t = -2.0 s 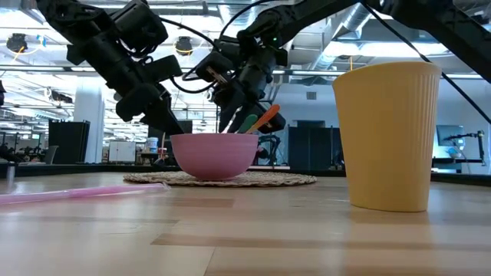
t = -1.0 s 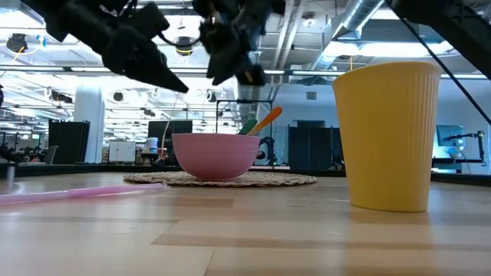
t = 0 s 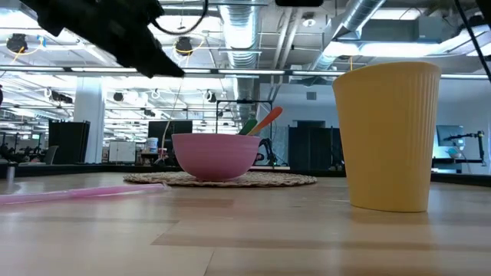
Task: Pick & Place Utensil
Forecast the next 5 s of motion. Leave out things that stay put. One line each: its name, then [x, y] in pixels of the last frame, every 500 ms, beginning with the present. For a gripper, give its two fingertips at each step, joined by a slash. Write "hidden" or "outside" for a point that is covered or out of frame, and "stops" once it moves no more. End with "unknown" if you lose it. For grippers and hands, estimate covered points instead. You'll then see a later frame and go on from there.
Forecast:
yellow cup: [387, 136] [387, 136] [387, 136] [387, 132] [390, 131] [401, 125] [403, 97] [316, 79] [279, 110] [275, 151] [275, 151]
robot's left gripper: [182, 74]/[182, 73] [153, 7]/[152, 7] [154, 1]/[153, 0] outside outside outside outside outside outside outside [162, 2]/[161, 2]
robot's right gripper: outside outside outside/[372, 4] [373, 80]/[369, 87] [371, 85]/[368, 92] [386, 120]/[382, 126] [378, 106]/[377, 106] [316, 78]/[316, 78] [281, 101]/[281, 101] [277, 144]/[277, 144] [275, 147]/[276, 147]

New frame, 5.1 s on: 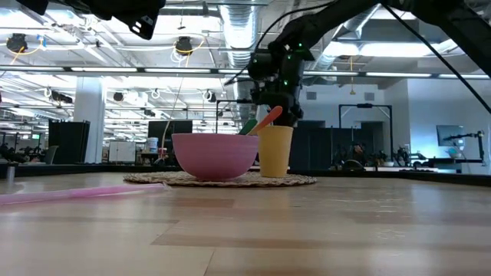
pink straw: [81, 192] [81, 192] [81, 192] [81, 192] [81, 192] [81, 192] [81, 192] [81, 192] [81, 192] [83, 185] [85, 120]
robot's left gripper: [162, 2]/[161, 2] [162, 2]/[161, 2] [162, 2]/[161, 2] [172, 26]/[171, 26] [168, 27]/[167, 26] [191, 15]/[190, 11] outside [147, 113]/[143, 105] [128, 190]/[125, 190] [130, 190]/[129, 190] [172, 76]/[172, 76]
robot's right gripper: [273, 143]/[275, 144] [260, 102]/[262, 103] [251, 51]/[253, 54] outside [314, 37]/[312, 40] [316, 71]/[315, 74] [310, 72]/[310, 75] stops

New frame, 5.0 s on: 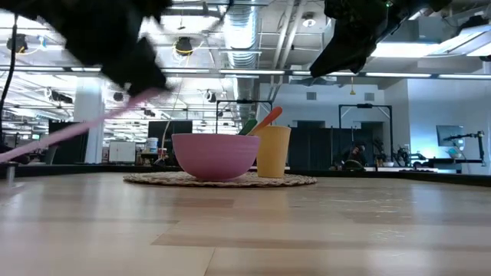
pink straw: [81, 126] [127, 54] hidden [257, 59] [263, 79] [268, 99] [271, 108] [260, 111] [258, 112] [263, 111] [271, 111]
robot's left gripper: [164, 93]/[164, 93] outside outside outside [273, 41]/[273, 41] [275, 73]/[276, 73] [277, 76]/[278, 73] [259, 37]/[260, 31] [205, 9]/[202, 0] [164, 18]/[155, 4] outside
robot's right gripper: [309, 70]/[310, 74] [309, 70]/[310, 74] [307, 67]/[307, 71] [306, 70]/[306, 73] [305, 71]/[306, 74] [305, 71]/[306, 74] [305, 71]/[306, 74] [303, 88]/[304, 91] [295, 84]/[296, 87] outside outside

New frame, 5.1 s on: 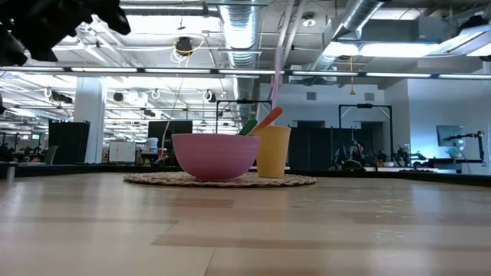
robot's left gripper: outside [129, 1]/outside [137, 19]/[123, 5] [141, 29]/[130, 16] [141, 30]/[129, 17] [139, 34]/[127, 20] [142, 17]/[129, 2] [152, 33]/[143, 18] [157, 35]/[149, 21] [136, 35]/[126, 20] [139, 66]/[133, 54]
robot's right gripper: outside outside outside [422, 21]/[413, 28] [403, 48]/[396, 54] [395, 62]/[389, 66] [388, 67]/[384, 70] [381, 65]/[378, 68] stops

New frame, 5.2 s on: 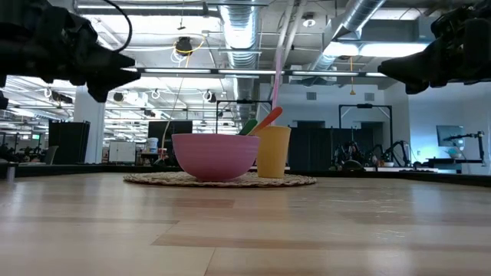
robot's left gripper: [139, 75]/[133, 64] [137, 91]/[131, 82] [136, 109]/[131, 103] [134, 123]/[129, 118] [133, 132]/[127, 128] [133, 132]/[128, 128] [134, 130]/[129, 126] stops

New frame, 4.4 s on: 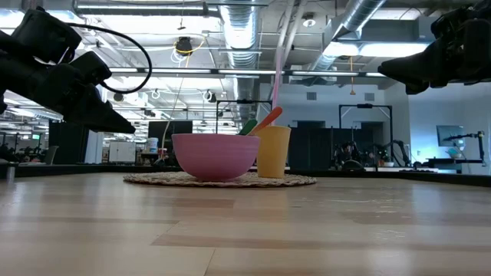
robot's left gripper: [134, 130]/[129, 126] [135, 128]/[130, 124] [137, 123]/[132, 118] [139, 98]/[134, 90] [139, 96]/[134, 89] [140, 81]/[135, 73] stops

